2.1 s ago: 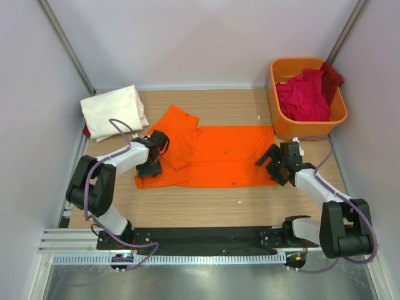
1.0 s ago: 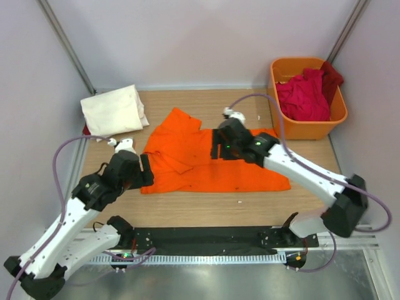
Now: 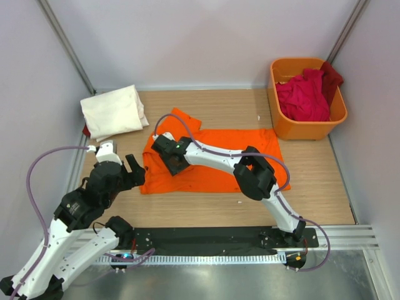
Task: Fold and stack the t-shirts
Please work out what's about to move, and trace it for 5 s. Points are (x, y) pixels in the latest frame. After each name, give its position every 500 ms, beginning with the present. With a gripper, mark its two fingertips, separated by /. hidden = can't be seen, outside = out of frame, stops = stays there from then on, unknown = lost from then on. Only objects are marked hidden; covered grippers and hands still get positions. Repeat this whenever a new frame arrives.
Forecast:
robot's left gripper: (125, 173)/(144, 169) (125, 173)/(144, 169) (125, 174)/(144, 169) (125, 173)/(144, 169) (125, 174)/(145, 169) (127, 174)/(147, 169) (135, 184)/(152, 178) (143, 190)/(149, 187) (147, 185)/(147, 185) (146, 182)/(147, 182) (133, 184)/(149, 176)
robot's right gripper: (176, 172)/(183, 167) (178, 174)/(183, 170) (182, 172)/(182, 172) (182, 162)/(183, 162) (192, 152)/(202, 146) (197, 150)/(211, 144) (241, 170)/(259, 171) (243, 171)/(261, 175) (259, 180)/(275, 192) (265, 175)/(277, 191) (267, 173)/(279, 188)

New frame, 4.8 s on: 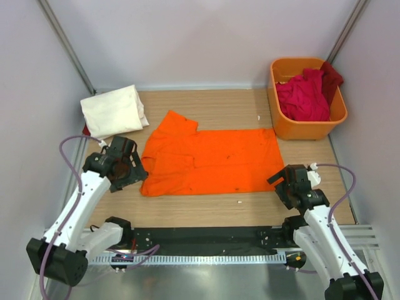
orange t-shirt: (210, 159) (210, 159) (209, 160) (209, 167) (209, 172) stops
robot's left gripper: (123, 188)/(143, 179) (154, 181)/(166, 174) (156, 182)/(167, 175) (150, 204)/(165, 197) (145, 145)/(163, 139) (161, 121)/(173, 116) (167, 124)/(169, 123) (167, 129)/(167, 129) (172, 122)/(172, 122) (162, 120)/(162, 120) (161, 120)/(161, 120)
robot's right gripper: (269, 181)/(281, 197) (249, 157)/(263, 168) (249, 169)/(261, 180) (249, 185)/(263, 200) (248, 156)/(267, 168) (252, 160)/(271, 170) (252, 164)/(272, 174) (247, 153)/(268, 161) (253, 127)/(272, 134) (257, 134)/(268, 137) (258, 137)/(268, 140)

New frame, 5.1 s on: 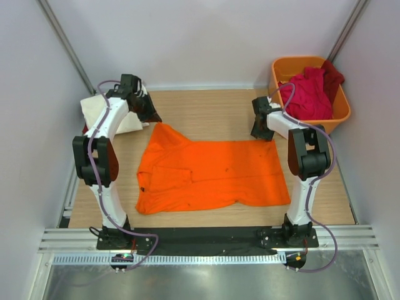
orange t-shirt: (208, 171) (208, 171) (208, 172) (209, 175) (210, 181) (211, 185) (211, 186) (211, 186) (211, 186) (206, 179) (205, 178)
robot's left gripper: (161, 120)/(161, 120) (160, 120)/(160, 120) (160, 120)/(160, 120) (156, 134)/(156, 134) (146, 149)/(146, 149) (142, 171)/(142, 171) (129, 182)/(148, 175) (140, 187)/(155, 179) (150, 192)/(165, 185) (170, 150)/(183, 146) (185, 120)/(204, 117)
robot's right gripper: (258, 137)/(267, 140) (264, 142)/(265, 143) (265, 141)/(266, 141) (269, 144)/(269, 144) (273, 160)/(273, 160) (274, 168)/(274, 168) (267, 165)/(288, 173) (247, 163)/(268, 168) (240, 173)/(261, 178) (211, 193)/(230, 196) (219, 194)/(241, 198)

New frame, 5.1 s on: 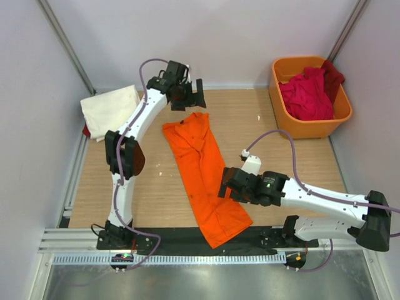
orange t-shirt: (205, 178) (205, 178) (205, 178) (205, 178) (204, 178) (203, 178) (205, 174) (212, 165) stops
robot's left gripper: (187, 110)/(206, 107) (182, 113)/(202, 111) (164, 107)/(186, 104) (160, 107)/(182, 105) (156, 105)/(179, 103) (150, 102)/(172, 99) (149, 103)/(170, 99) (149, 103)/(171, 98) (150, 103)/(172, 99) (151, 105)/(173, 101) (163, 103)/(186, 103)
robot's right gripper: (220, 192)/(243, 196) (238, 187)/(260, 194) (248, 186)/(269, 195) (222, 170)/(244, 175) (203, 122)/(221, 125) (198, 121)/(205, 123) (198, 122)/(198, 122) (225, 112)/(228, 113) (225, 108)/(242, 114) (223, 130)/(244, 132) (233, 143)/(254, 145)

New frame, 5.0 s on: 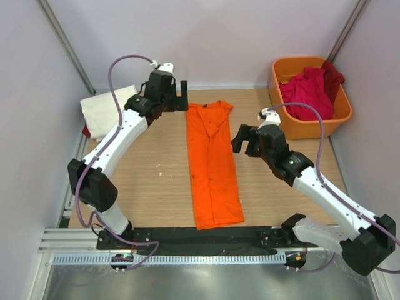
orange t-shirt: (213, 164) (213, 164) (213, 164) (213, 164) (213, 164) (213, 164) (213, 164) (213, 164) (213, 165) (211, 168) (207, 156)
robot's left gripper: (162, 103)/(185, 102) (173, 137)/(195, 138) (171, 188)/(192, 189) (178, 206)/(199, 209) (177, 209)/(198, 210) (176, 221)/(197, 222) (199, 221)/(215, 220) (202, 225)/(214, 224) (200, 225)/(201, 225) (200, 228)/(200, 228) (180, 183)/(180, 183)
robot's right gripper: (233, 141)/(254, 143) (245, 182)/(264, 189) (244, 189)/(263, 196) (240, 191)/(260, 196) (238, 192)/(257, 197) (239, 197)/(258, 202) (232, 209)/(245, 212) (233, 217)/(244, 219) (238, 219)/(242, 220) (240, 220)/(240, 220) (230, 171)/(230, 171)

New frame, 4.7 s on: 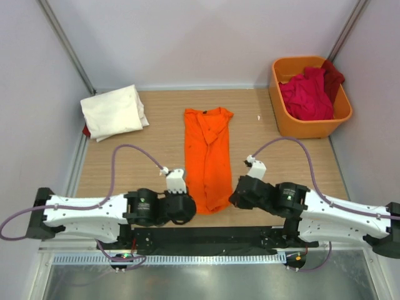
orange t-shirt: (208, 161) (206, 151) (206, 148) stops
robot's left gripper: (193, 208)/(193, 208) (180, 174)/(181, 174) (180, 157)/(185, 156) (165, 159)/(185, 155) (167, 187)/(184, 184) (174, 182)/(185, 179) (180, 181)/(180, 180) (181, 179)/(181, 179) (184, 177)/(184, 177) stops
robot's right gripper: (231, 199)/(232, 199) (228, 161)/(228, 161) (227, 150)/(232, 150) (231, 144)/(251, 147) (224, 186)/(238, 189) (203, 163)/(208, 163) (197, 158)/(201, 158) (201, 126)/(207, 126) (219, 150)/(236, 152) (218, 183)/(230, 187) (219, 182)/(226, 185)

